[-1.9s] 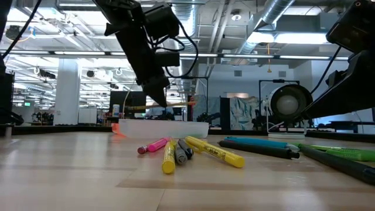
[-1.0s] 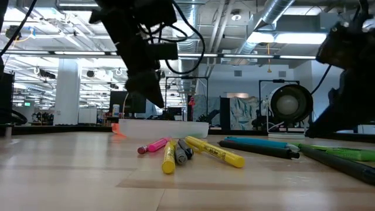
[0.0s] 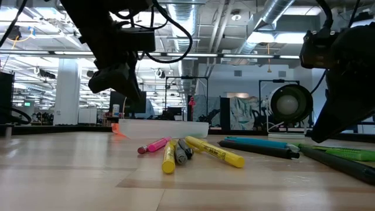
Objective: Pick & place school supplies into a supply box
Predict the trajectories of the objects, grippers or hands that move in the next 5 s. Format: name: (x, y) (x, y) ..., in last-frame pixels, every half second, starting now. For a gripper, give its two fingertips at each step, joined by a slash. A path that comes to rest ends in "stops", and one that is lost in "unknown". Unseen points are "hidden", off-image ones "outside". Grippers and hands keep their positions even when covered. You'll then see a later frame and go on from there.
green pen: (341, 152) (341, 152) (339, 151) (334, 149) (329, 148) (324, 146) (320, 145) (313, 144) (296, 140) (282, 130) (241, 108)
robot's left gripper: (139, 96)/(139, 100) (137, 95)/(136, 100) (133, 96)/(132, 100) (121, 92)/(120, 97) (105, 84)/(104, 89) (101, 80)/(100, 85) (95, 77)/(94, 82) (95, 77)/(94, 82) (94, 77)/(93, 81) (94, 77)/(93, 81) (85, 89)/(85, 94)
robot's right gripper: (315, 138)/(316, 140) (315, 154)/(316, 155) (338, 165)/(337, 163) (330, 166)/(328, 163) (326, 162)/(322, 158) (324, 162)/(319, 159) (313, 160)/(311, 159) (299, 152)/(299, 152) (292, 145)/(292, 144) (284, 134)/(284, 134) (252, 98)/(252, 97)

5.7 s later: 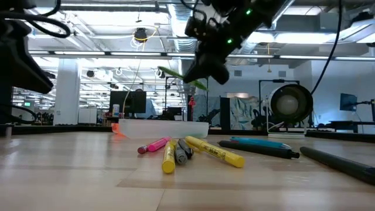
green pen: (183, 78) (171, 106) (171, 129) (171, 132) stops
pink highlighter: (159, 144) (159, 144) (159, 144) (159, 144) (159, 144) (159, 144) (161, 144) (168, 144) stops
robot's left gripper: (52, 87)/(50, 91) (52, 83)/(50, 87) (52, 83)/(49, 87) (63, 74)/(60, 79) (123, 86)/(121, 91) (160, 105)/(159, 108) (169, 112)/(168, 114) (167, 141)/(165, 144) (145, 151)/(142, 154) (74, 96)/(65, 97) outside
robot's right gripper: (184, 82)/(184, 81) (171, 107)/(171, 107) (173, 109)/(173, 106) (173, 92)/(173, 88) (210, 74)/(208, 70) (264, 79)/(262, 74) (295, 68)/(294, 63) (293, 68)/(292, 63) (291, 69)/(290, 64) (288, 70)/(288, 65) (271, 78)/(273, 73)

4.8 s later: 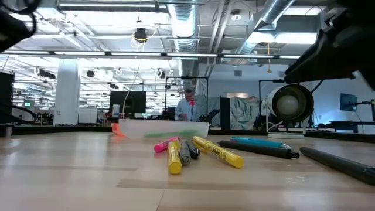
orange pencil with pink eraser: hidden hidden hidden hidden hidden (1, 147) (24, 135) (70, 119) (113, 106) (141, 95) (167, 100)
robot's left gripper: outside outside outside outside outside outside (36, 137)/(36, 137) (93, 114)/(93, 114) (136, 100)/(136, 100) (162, 86)/(162, 87) (181, 94)/(181, 94)
robot's right gripper: (284, 79)/(284, 74) (256, 74)/(259, 69) (247, 73)/(250, 69) (248, 75)/(250, 71) (249, 77)/(250, 73) (248, 77)/(250, 73) (249, 81)/(251, 77) (249, 83)/(251, 78) (248, 83)/(250, 78) (254, 95)/(255, 90) (254, 96)/(256, 90)

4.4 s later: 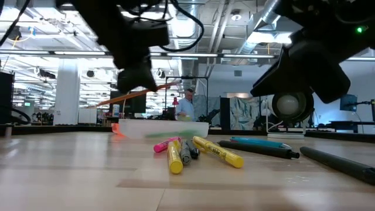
orange pencil with pink eraser: (134, 94) (166, 99) (167, 103) hidden hidden hidden hidden hidden hidden hidden hidden
robot's left gripper: (156, 89)/(156, 89) (182, 93)/(182, 93) (179, 98)/(180, 99) (177, 100)/(178, 101) (160, 100)/(160, 101) (176, 103)/(176, 104) (180, 114)/(181, 115) (182, 127)/(183, 128) (181, 124)/(183, 127) (182, 116)/(183, 119) (175, 119)/(176, 123)
robot's right gripper: (253, 93)/(254, 88) (254, 95)/(256, 90) (255, 96)/(256, 91) (255, 96)/(256, 91) (246, 108)/(247, 103) (235, 111)/(238, 107) (246, 107)/(248, 103) (251, 109)/(253, 104) stops

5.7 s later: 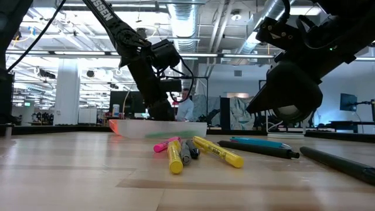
translucent plastic supply box: (158, 129) (155, 129) (153, 129) (152, 129) (151, 129) (152, 129) (152, 129) (147, 129) (141, 129) (139, 129) (133, 129)
green pen: (172, 134) (162, 135) (158, 135) (156, 135) (154, 135) (155, 135) (156, 135) (151, 135) (144, 134) (142, 134) (133, 134)
robot's left gripper: (169, 125)/(170, 127) (168, 127)/(168, 127) (170, 127)/(170, 128) (169, 127)/(169, 127) (165, 129)/(165, 129) (162, 132)/(162, 132) (171, 125)/(172, 125) (154, 133)/(154, 134) (164, 129)/(166, 131) (164, 129)/(164, 132) (158, 128)/(155, 133)

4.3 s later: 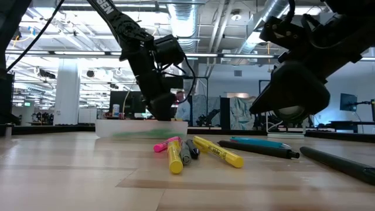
translucent plastic supply box: (141, 129) (136, 129) (129, 129) (129, 129) (129, 129) (133, 129) (139, 130) (141, 130) (147, 130) stops
green pen: (145, 134) (137, 134) (128, 135) (128, 135) (128, 135) (133, 135) (141, 136) (143, 137) (153, 138) stops
robot's left gripper: (168, 126)/(171, 129) (159, 130)/(157, 135) (158, 114)/(155, 118) (122, 116)/(116, 120) (108, 120)/(101, 123) (123, 124)/(116, 125) (148, 119)/(141, 120) (143, 110)/(138, 114) (145, 131)/(138, 135) (156, 123)/(150, 128) (129, 74)/(124, 76)
robot's right gripper: (252, 111)/(254, 106) (253, 110)/(255, 106) (253, 110)/(255, 106) (254, 110)/(256, 106) (259, 119)/(260, 114) (263, 128)/(264, 123) (262, 128)/(264, 123) (252, 116)/(253, 111) (250, 113)/(251, 108) (248, 111)/(249, 106) (241, 116)/(243, 112)

